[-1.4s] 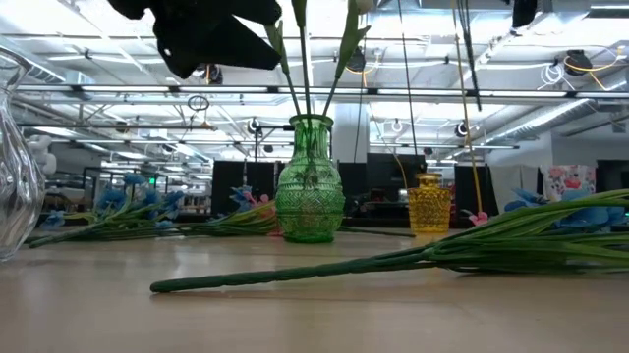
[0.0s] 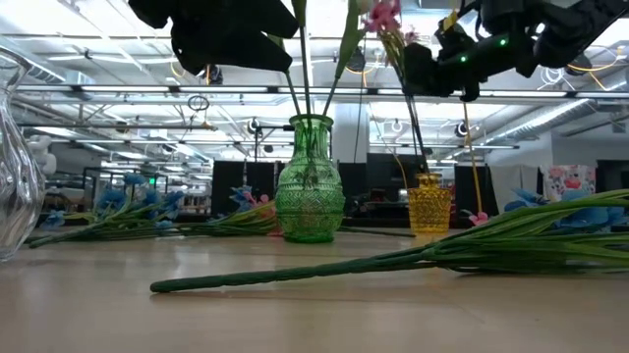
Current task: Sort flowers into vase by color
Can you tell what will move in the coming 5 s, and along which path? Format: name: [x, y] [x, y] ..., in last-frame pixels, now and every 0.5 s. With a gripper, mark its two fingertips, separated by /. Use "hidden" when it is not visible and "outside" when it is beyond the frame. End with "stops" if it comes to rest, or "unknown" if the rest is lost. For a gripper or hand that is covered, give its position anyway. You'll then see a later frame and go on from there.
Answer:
pink flower bunch: [401, 76] [399, 93] [396, 110] [395, 120] stops
robot's left gripper: [291, 64]/[296, 33] [290, 65]/[295, 33] [290, 64]/[294, 32] [288, 65]/[292, 33] [278, 83]/[281, 53] [280, 69]/[283, 34] [285, 62]/[290, 23] [286, 61]/[290, 22] [286, 61]/[290, 22] [283, 58]/[286, 17] [281, 56]/[283, 13]
robot's right gripper: [404, 88]/[404, 88] [398, 108]/[399, 108] [401, 121]/[402, 122] [400, 123]/[408, 124] [409, 108]/[424, 114] [456, 114]/[471, 123] [527, 165]/[546, 174] [545, 186]/[563, 192] [576, 231]/[595, 221] [578, 248]/[599, 237] [563, 241]/[565, 240]

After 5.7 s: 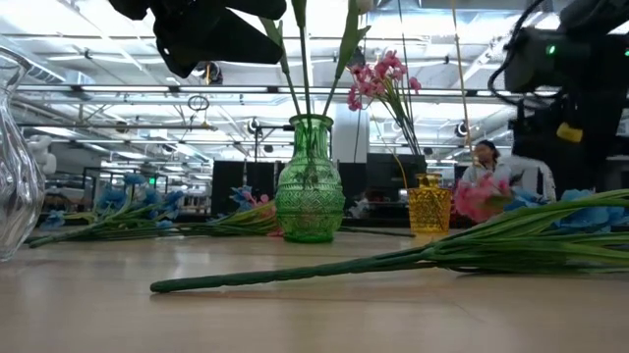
pink flower bunch: [517, 209] [492, 116] [469, 50] [455, 31] [473, 30] [477, 47] [468, 60] [458, 73] [446, 84] [439, 95] [438, 104]
robot's left gripper: [281, 56]/[283, 14] [281, 56]/[283, 14] [288, 47]/[291, 3] [308, 29]/outside [318, 46]/[330, 10] [319, 47]/[330, 12] [324, 56]/[337, 27] stops
robot's right gripper: [563, 210]/[563, 210] [504, 119]/[505, 119] [467, 33]/[467, 33] [453, 24]/[453, 24] [475, 6]/[475, 6] [479, 22]/[479, 22] [467, 48]/[467, 48] [458, 61]/[458, 61] [442, 70]/[442, 70] [437, 87]/[437, 87] [434, 104]/[434, 104]

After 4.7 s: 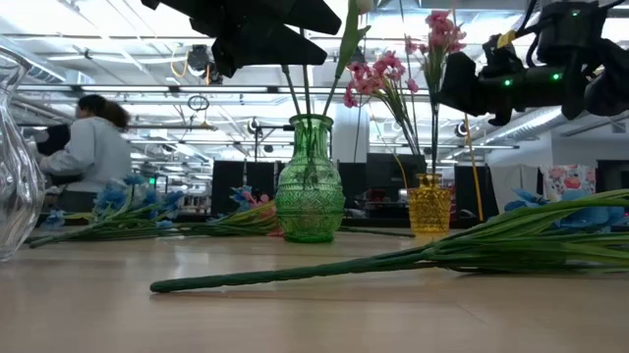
pink flower bunch: [436, 99] [438, 108] [438, 122] stops
pink flower bunch: [228, 222] [228, 222] [228, 222] [228, 222] [228, 222] [228, 222] [228, 222] [228, 222] [228, 222] [225, 215] [219, 180]
robot's left gripper: [325, 58]/[338, 29] [325, 58]/[338, 29] [325, 58]/[338, 30] [323, 61]/[336, 34] [275, 5]/outside [193, 110]/[203, 92] [182, 193]/[191, 195] [171, 214]/[180, 221] [167, 231]/[175, 237] [168, 233]/[169, 233] [161, 206]/[161, 206]
robot's right gripper: [433, 97]/[433, 97] [434, 105]/[434, 105] [434, 111]/[441, 114] [425, 108]/[441, 115] [437, 108]/[457, 115] [439, 82]/[454, 96] [450, 54]/[458, 74] [452, 47]/[460, 66] stops

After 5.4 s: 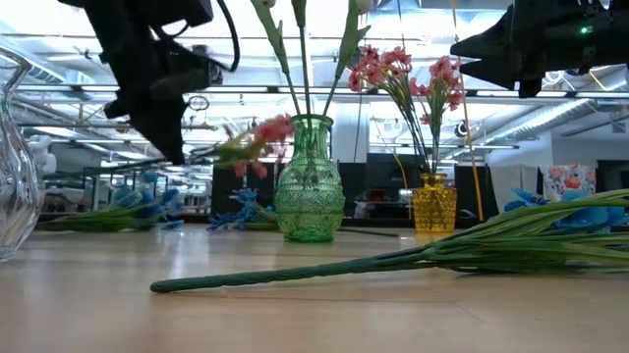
pink flower bunch: [214, 153] [220, 89] [227, 25] hidden hidden hidden hidden hidden hidden hidden hidden
robot's left gripper: [180, 161]/[180, 161] [194, 115]/[195, 115] [221, 34]/[221, 34] outside outside outside outside outside outside outside outside
robot's right gripper: [452, 50]/[459, 68] [452, 50]/[459, 68] [452, 50]/[459, 68] [457, 31]/[461, 55] outside/[459, 4] outside outside outside outside outside outside

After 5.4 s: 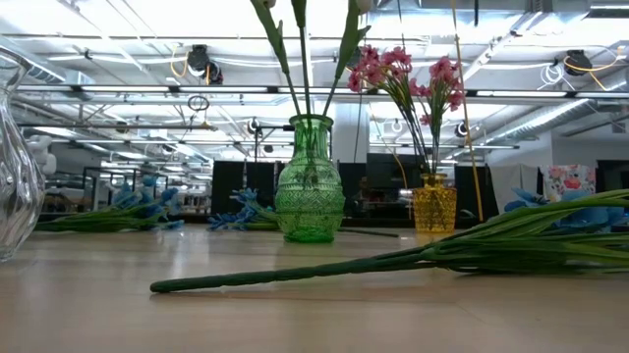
pink flower bunch: [476, 2] [458, 16] [452, 37] [449, 53] [442, 64] [434, 75] [426, 86] [428, 97] [427, 107] [425, 106] [420, 105]
robot's right gripper: outside [443, 17]/[443, 17] [446, 68]/[446, 68] [444, 80]/[444, 80] [438, 89]/[438, 89] [432, 107]/[432, 107] [431, 120]/[431, 120] [434, 118]/[438, 118] [431, 127]/[440, 128] [434, 126]/[451, 127] [437, 104]/[450, 109]

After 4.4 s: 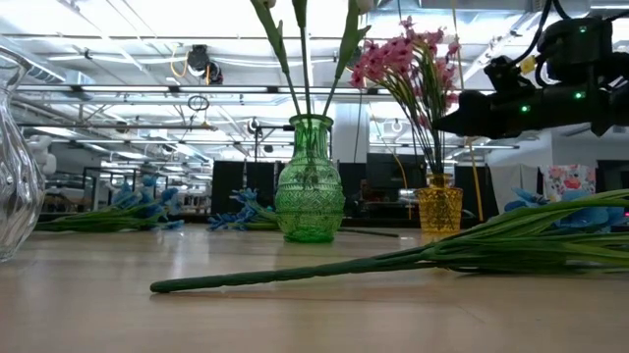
pink flower bunch: [437, 127] [436, 128] [435, 128] [435, 128] [435, 128] [432, 129] [423, 130] [415, 132] stops
pink flower bunch: [427, 106] [421, 105] [416, 104] [415, 101] [419, 96] [440, 89] [446, 93] [452, 97] [456, 98] stops
robot's right gripper: [432, 124]/[447, 126] [437, 109]/[452, 114] [425, 99]/[434, 101] [421, 88]/[425, 88] [431, 76]/[431, 76] [452, 84]/[453, 84] [460, 102]/[460, 102] [461, 94]/[467, 96] [481, 101]/[492, 104] [489, 92]/[498, 98] [487, 54]/[496, 63]

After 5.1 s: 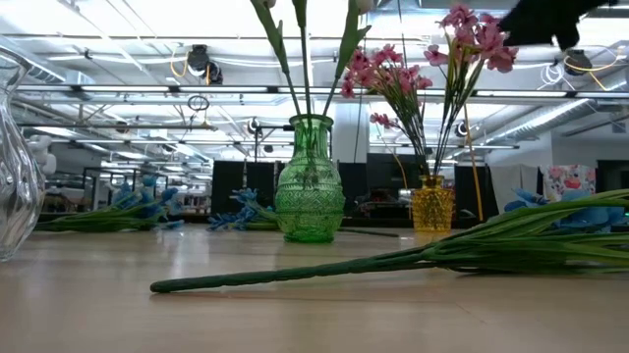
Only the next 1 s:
robot's right gripper: [487, 36]/[495, 46] outside outside

